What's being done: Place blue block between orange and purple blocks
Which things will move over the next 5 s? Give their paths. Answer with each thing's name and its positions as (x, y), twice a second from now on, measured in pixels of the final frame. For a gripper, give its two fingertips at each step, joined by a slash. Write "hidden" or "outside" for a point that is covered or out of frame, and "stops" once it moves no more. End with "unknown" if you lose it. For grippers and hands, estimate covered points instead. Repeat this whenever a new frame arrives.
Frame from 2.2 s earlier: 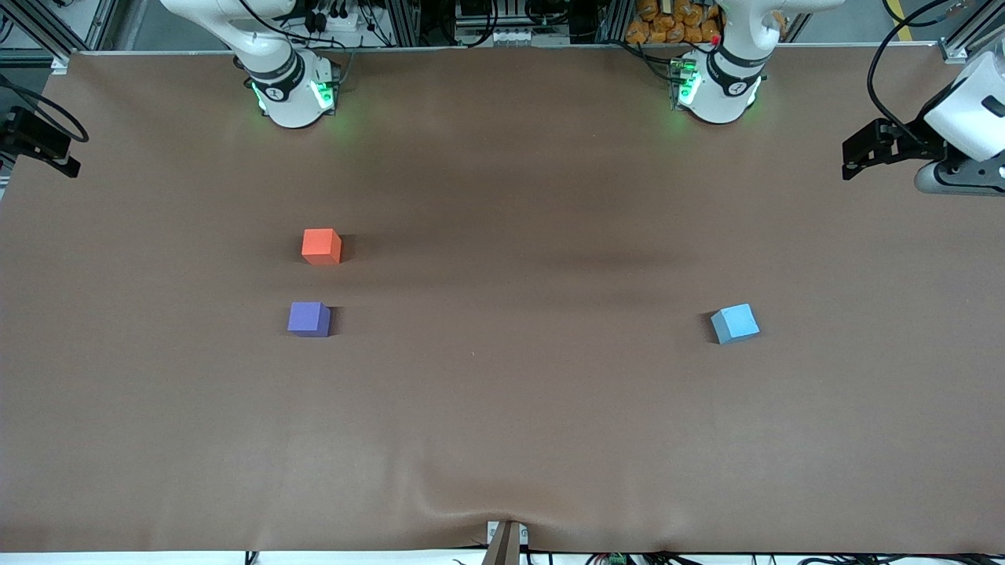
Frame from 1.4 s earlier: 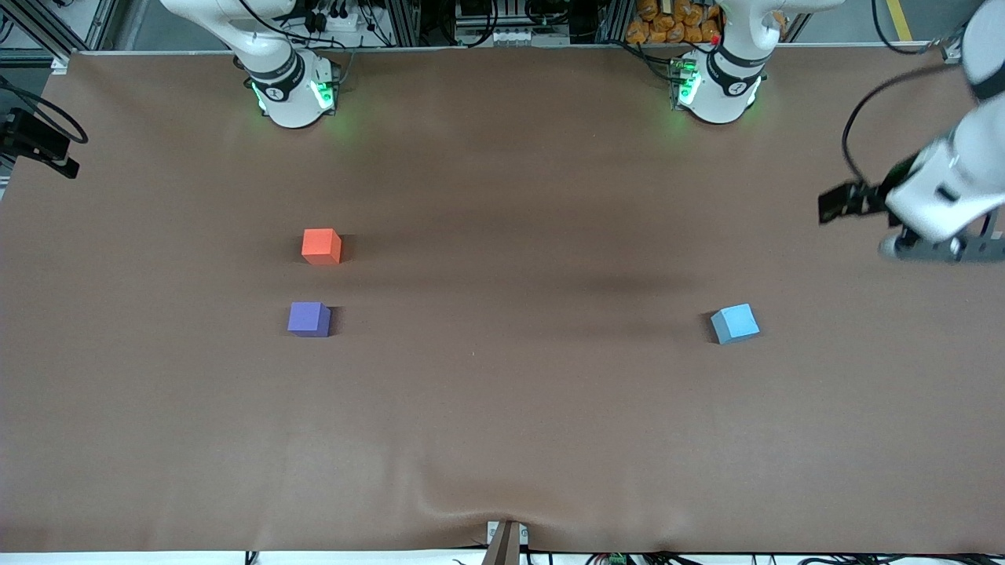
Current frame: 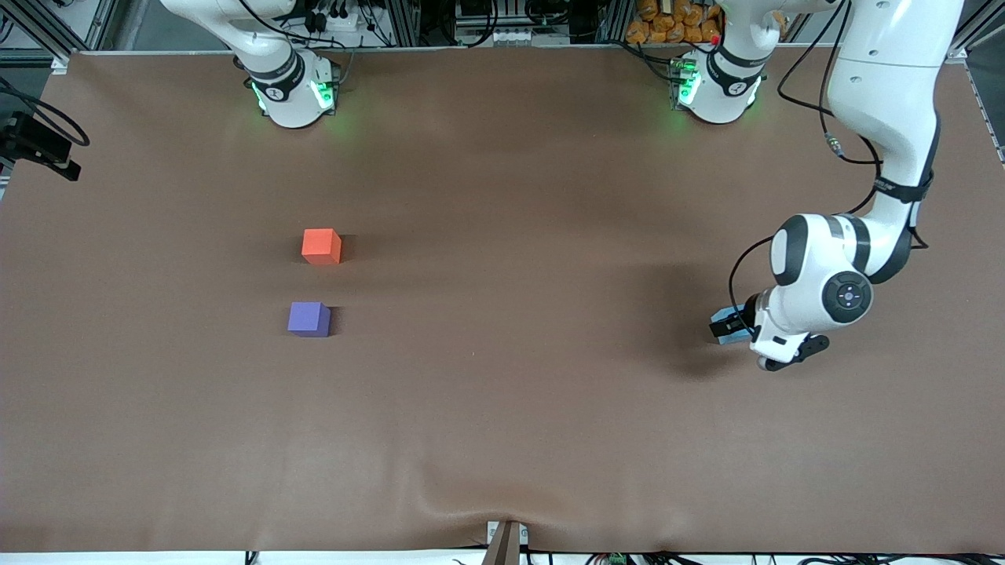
light blue block: (735, 323) (730, 329) hidden (495, 261) hidden (474, 254) stops
robot's left gripper: (716, 327)/(753, 310) (718, 326)/(743, 319) (646, 324)/(672, 323) (510, 275)/(535, 275) (458, 246)/(488, 247) (471, 256)/(517, 254) (630, 290)/(683, 285) (727, 265)/(784, 264) (826, 223)/(889, 224) (837, 196)/(905, 195) (851, 191)/(922, 190)
robot's right gripper: (6, 174)/(78, 176) (5, 174)/(77, 176) (5, 174)/(76, 176) (5, 174)/(76, 176) (5, 174)/(76, 176) (8, 176)/(79, 178) (49, 208)/(114, 208) (143, 213)/(199, 205) (263, 226)/(315, 226) (356, 233)/(402, 232) (421, 241)/(463, 242)

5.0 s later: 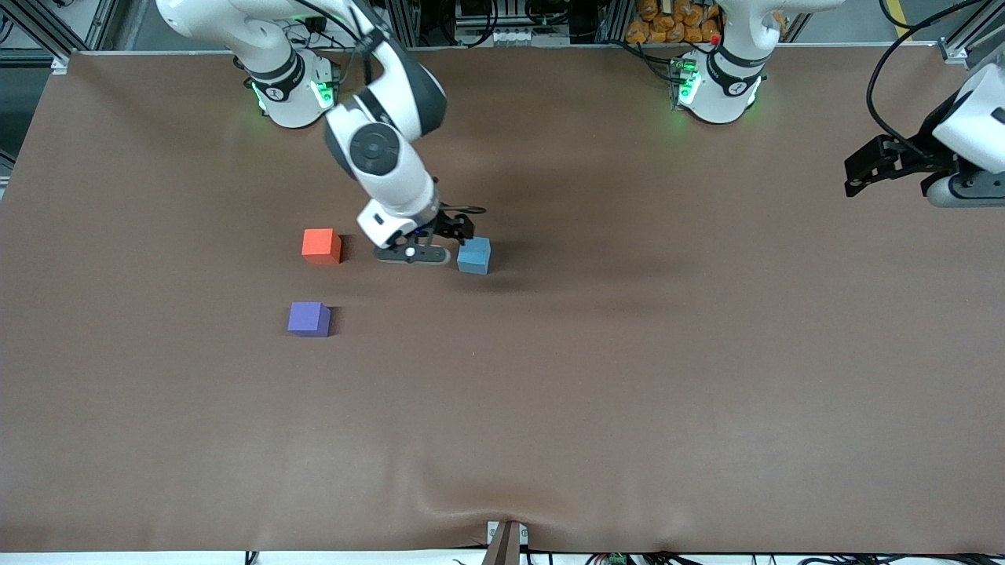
light blue block: (474, 254) (474, 254) (474, 254) (474, 254) (471, 257) (421, 265) (354, 274) (322, 275) (312, 274) stops
robot's left gripper: (851, 191)/(921, 190) (846, 186)/(916, 186) (846, 180)/(915, 179) (844, 186)/(912, 185) (835, 184)/(902, 185) stops
robot's right gripper: (419, 240)/(462, 241) (439, 258)/(480, 259) (446, 254)/(486, 259) (461, 256)/(488, 260) (463, 256)/(485, 259) (405, 265)/(430, 269) (334, 281)/(360, 282) (295, 278)/(318, 278) stops

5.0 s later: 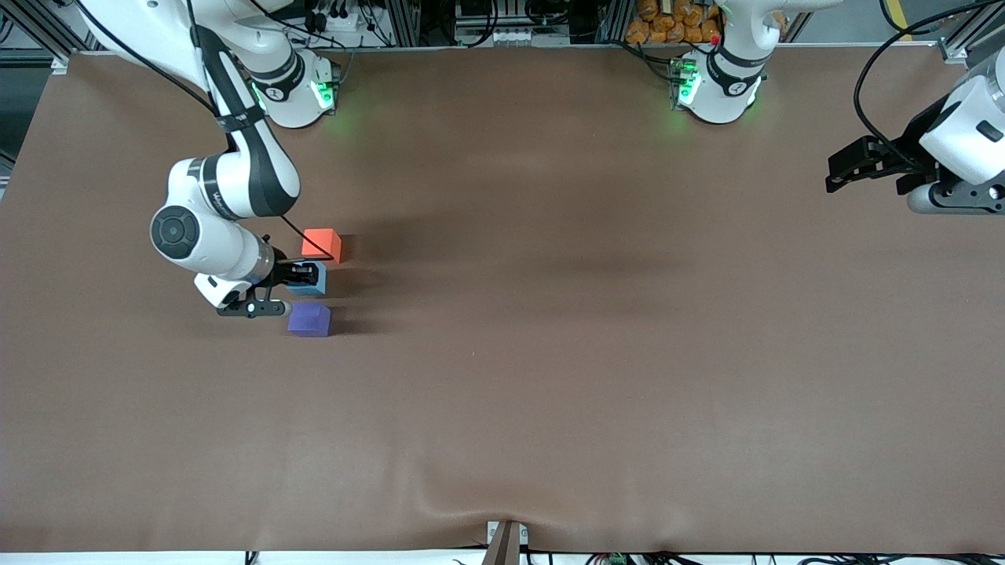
robot's right gripper: (291, 281)/(313, 280) (292, 281)/(314, 280) (295, 282)/(316, 282) (297, 284)/(318, 284) (299, 286)/(320, 285) (294, 285)/(325, 284) (289, 284)/(328, 283) (289, 282)/(328, 281) (285, 280)/(325, 279) (270, 280)/(313, 280) (203, 288)/(250, 290)

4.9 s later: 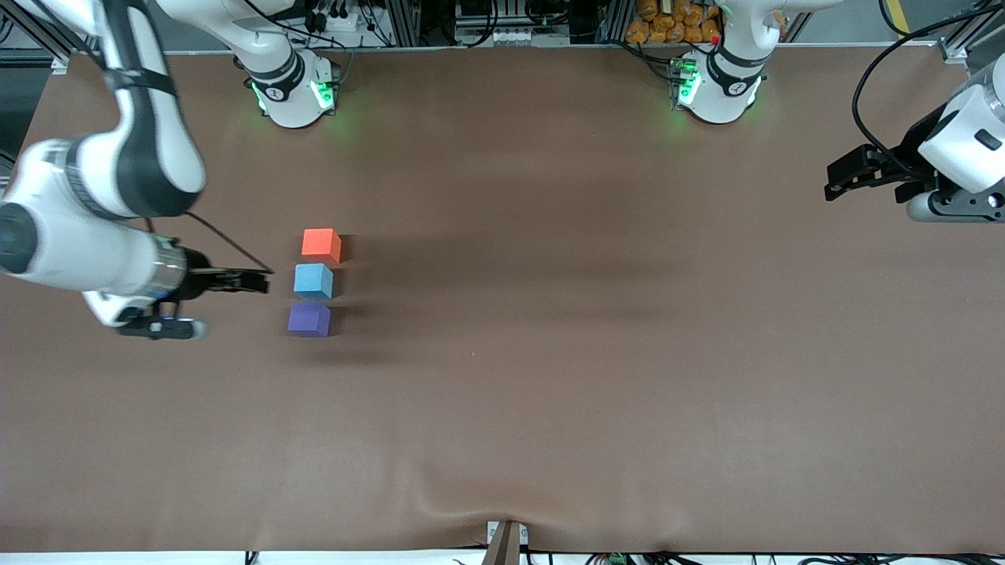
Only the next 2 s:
robot's right gripper: (219, 286)/(265, 287) (146, 287)/(195, 290) (90, 252)/(146, 256) (27, 209)/(90, 213) (15, 165)/(82, 170)

